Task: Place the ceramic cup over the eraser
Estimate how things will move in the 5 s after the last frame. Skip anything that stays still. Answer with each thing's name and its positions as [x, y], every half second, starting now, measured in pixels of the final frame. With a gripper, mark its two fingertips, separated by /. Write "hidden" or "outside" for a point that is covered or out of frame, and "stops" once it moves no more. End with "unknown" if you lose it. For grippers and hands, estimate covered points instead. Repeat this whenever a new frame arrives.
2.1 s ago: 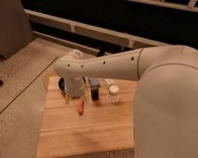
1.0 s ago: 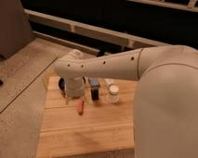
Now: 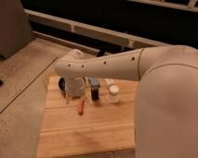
robot's right gripper: [69, 104]/[88, 102] [81, 96]/[99, 93] [95, 93]/[114, 90] [112, 93]/[129, 91] [117, 94]/[133, 91] [112, 89]/[126, 86] [108, 88]/[121, 85] [109, 87]/[122, 82] [104, 91]/[118, 85] [106, 92]/[119, 86] [107, 94]/[118, 89]

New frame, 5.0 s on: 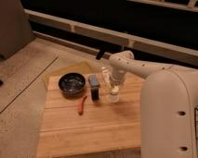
white ceramic cup: [114, 94] [114, 94] [113, 90] [111, 84] [107, 78] [101, 74] [94, 77] [92, 81] [95, 84] stops
robot's right gripper: [107, 94]/[118, 89] [112, 91]/[114, 91] [113, 87]/[114, 87] [111, 81]/[112, 81] [108, 75]/[109, 74] [103, 70]/[104, 70] [94, 73]/[95, 73] [93, 78]/[94, 78] [95, 81]/[96, 81] [93, 81]/[94, 81] [96, 81]/[97, 81]

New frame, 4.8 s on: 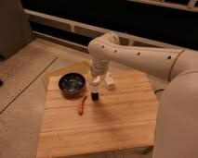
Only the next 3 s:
white ceramic cup: [94, 84] [96, 87] [95, 89] [95, 91] [94, 93] [95, 94] [96, 94]
robot's right gripper: [95, 81]/[96, 80] [96, 83]/[97, 82] [95, 85]/[96, 84] [95, 88]/[96, 87] [94, 90]/[95, 89] [93, 92]/[97, 90] [89, 94]/[102, 88]

